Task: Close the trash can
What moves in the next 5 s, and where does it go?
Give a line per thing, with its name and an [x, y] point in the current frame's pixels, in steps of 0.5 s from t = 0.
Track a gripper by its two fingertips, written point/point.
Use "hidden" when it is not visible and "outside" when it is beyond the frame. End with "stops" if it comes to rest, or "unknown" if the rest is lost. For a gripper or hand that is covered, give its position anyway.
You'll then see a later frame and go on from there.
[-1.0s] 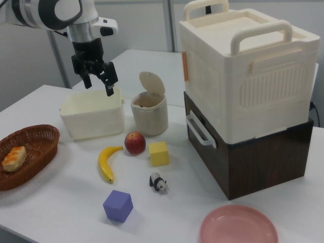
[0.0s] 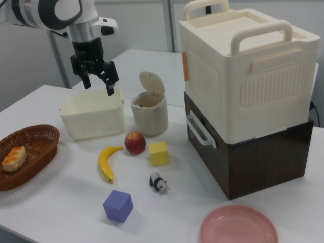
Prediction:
gripper: [111, 94]/[90, 89] [110, 95]/[92, 91] [101, 95]/[101, 95] [110, 87]/[109, 87] [133, 81]/[133, 81] [143, 71]/[143, 71] [154, 62]/[154, 62] [155, 61]/[155, 61] [155, 67]/[155, 67] [156, 71]/[156, 71] [156, 75]/[155, 75]

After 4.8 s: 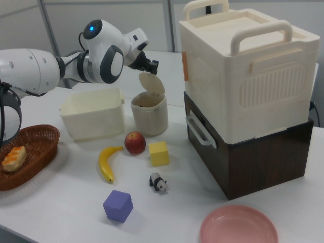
small beige trash can: [150, 107] [150, 109] [149, 110] [149, 112] [149, 114] stops
gripper: [156, 73]/[156, 73] [152, 79]/[152, 79] [150, 84]/[149, 84] [149, 86]/[149, 86] [149, 97]/[149, 97] [149, 100]/[149, 100] [149, 101]/[149, 101] [145, 89]/[145, 89] [113, 90]/[110, 89] [103, 85]/[83, 81] [110, 84]/[89, 79]

